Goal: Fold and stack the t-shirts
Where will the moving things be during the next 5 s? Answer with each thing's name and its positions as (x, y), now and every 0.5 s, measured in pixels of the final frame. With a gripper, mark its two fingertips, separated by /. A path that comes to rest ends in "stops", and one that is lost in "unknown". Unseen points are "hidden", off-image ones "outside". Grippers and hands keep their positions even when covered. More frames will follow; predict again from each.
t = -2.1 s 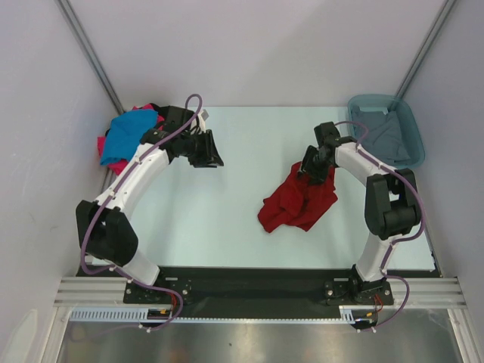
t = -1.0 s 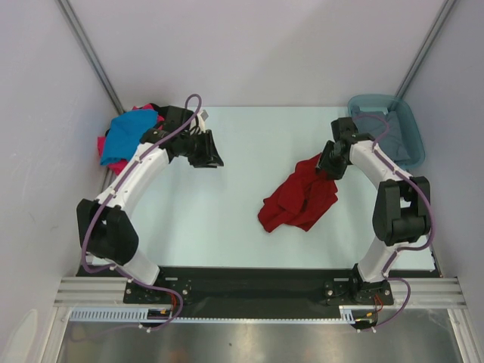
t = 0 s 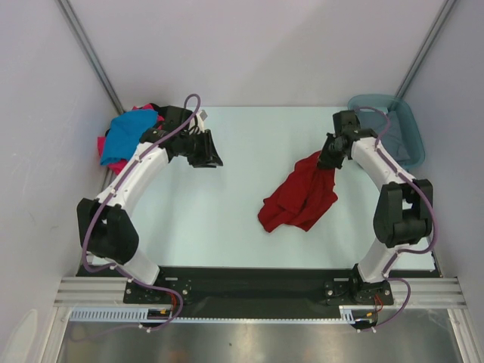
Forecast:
robot's right gripper: (318, 166)/(319, 167) (317, 164)/(319, 165) (310, 161)/(322, 168) (309, 163)/(320, 170) (307, 166)/(317, 172) (309, 160)/(320, 167) (308, 166)/(317, 177) (306, 159)/(313, 171) (311, 164)/(317, 176) (311, 165)/(316, 177) (312, 168)/(313, 170)

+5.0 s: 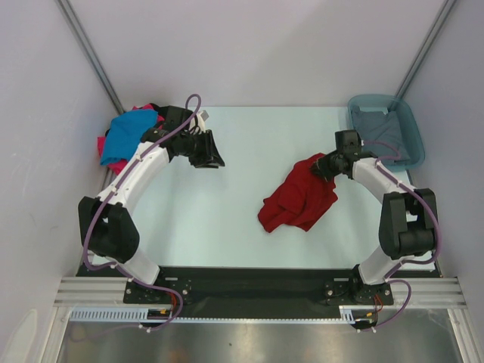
red t-shirt: (301, 195) (305, 190) (314, 184) (322, 187) (325, 188) (326, 191) stops
robot's left gripper: (218, 166)/(223, 164) (218, 166)/(224, 164) (221, 170)/(227, 168) (243, 178)/(249, 177) (269, 212)/(275, 213) (282, 192)/(288, 192) (291, 187)/(296, 185) (289, 187)/(295, 185) (289, 193)/(295, 191) stops
robot's right gripper: (312, 168)/(313, 170) (312, 150)/(312, 150) (340, 130)/(340, 130) (376, 134)/(376, 134) (392, 142)/(392, 142) (393, 148)/(393, 148) (390, 149)/(390, 149) (388, 149)/(388, 149) stops

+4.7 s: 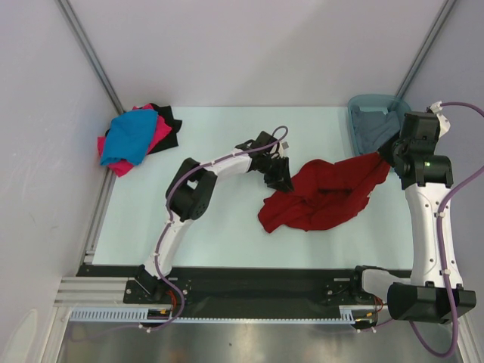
red t-shirt: (325, 193) (325, 193) (324, 194) (316, 182) (300, 190) (291, 195) (281, 201) (275, 198) (276, 185) (274, 161) (287, 195)
robot's left gripper: (288, 191)/(294, 190) (294, 191)/(297, 190) (292, 193)/(292, 193) (273, 156)/(273, 156) (245, 163)/(245, 163) (210, 172)/(210, 172) (176, 174)/(176, 174) (182, 173)/(182, 173) (177, 163)/(177, 163) (182, 154)/(182, 154) (145, 206)/(145, 206)
robot's right gripper: (386, 149)/(386, 149) (385, 149)/(385, 149) (386, 148)/(386, 148) (397, 137)/(397, 137) (363, 152)/(363, 152) (359, 154)/(359, 154) (398, 155)/(398, 155) (378, 126)/(378, 126) (352, 119)/(352, 119) (372, 103)/(372, 103) (452, 134)/(452, 134)

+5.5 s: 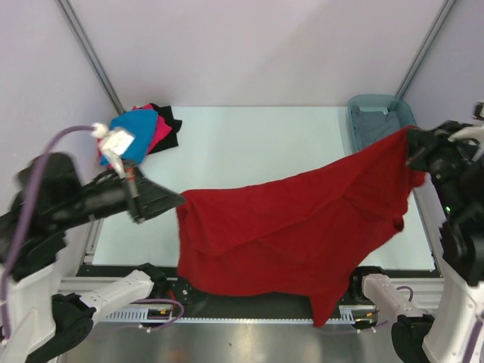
red t-shirt: (300, 231) (285, 221) (280, 216) (280, 206) (277, 198) stops
robot's left gripper: (186, 195)/(186, 195) (203, 175)/(203, 175) (211, 163)/(211, 163) (211, 146)/(211, 146) (193, 146)/(193, 146) (181, 150)/(195, 143) (190, 137)/(205, 130) (207, 166)/(220, 159) (200, 185)/(215, 177) (181, 212)/(198, 205) (177, 217)/(189, 213)
robot's right gripper: (412, 126)/(412, 126) (364, 147)/(364, 147) (333, 141)/(333, 141) (322, 119)/(322, 119) (334, 122)/(334, 122) (325, 122)/(341, 126) (323, 117)/(340, 123) (298, 127)/(314, 133) (295, 129)/(312, 134) (295, 136)/(311, 140) (298, 140)/(313, 144)

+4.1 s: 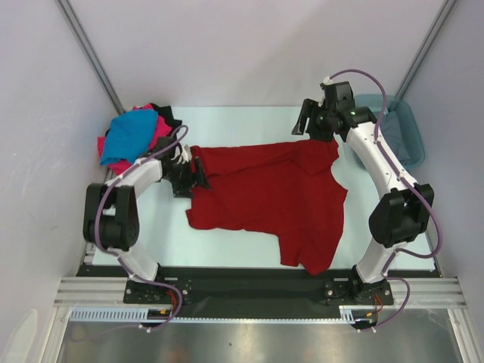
robot's left gripper: (194, 196)/(211, 189) (177, 215)/(195, 209) (177, 217)/(189, 213) (181, 215)/(189, 212) (188, 213)/(188, 213) (188, 229)/(188, 229) (178, 229)/(178, 229) (167, 216)/(167, 216) (154, 223)/(179, 213) (189, 179)/(208, 169) (193, 155)/(212, 146)
robot's right gripper: (294, 132)/(311, 137) (295, 136)/(311, 140) (299, 141)/(313, 144) (300, 142)/(314, 146) (301, 144)/(315, 147) (301, 150)/(315, 153) (301, 155)/(315, 158) (307, 157)/(321, 160) (317, 156)/(332, 160) (308, 145)/(322, 150) (298, 134)/(312, 138)

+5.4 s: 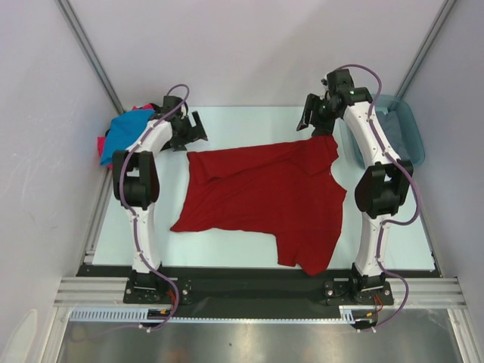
robot's left gripper: (187, 149)/(206, 140) (184, 157)/(204, 148) (193, 158)/(198, 156) (195, 147)/(197, 147) (177, 140)/(196, 131) (262, 132)/(276, 128) (239, 151)/(256, 145) (237, 148)/(255, 141) (239, 149)/(256, 140) (239, 152)/(256, 142) (238, 154)/(255, 145)
robot's right gripper: (298, 130)/(312, 134) (298, 129)/(312, 134) (299, 130)/(313, 135) (301, 133)/(315, 137) (305, 141)/(319, 145) (300, 159)/(315, 164) (313, 150)/(328, 157) (338, 145)/(346, 152) (322, 150)/(327, 157) (323, 151)/(330, 160) (320, 154)/(328, 164)

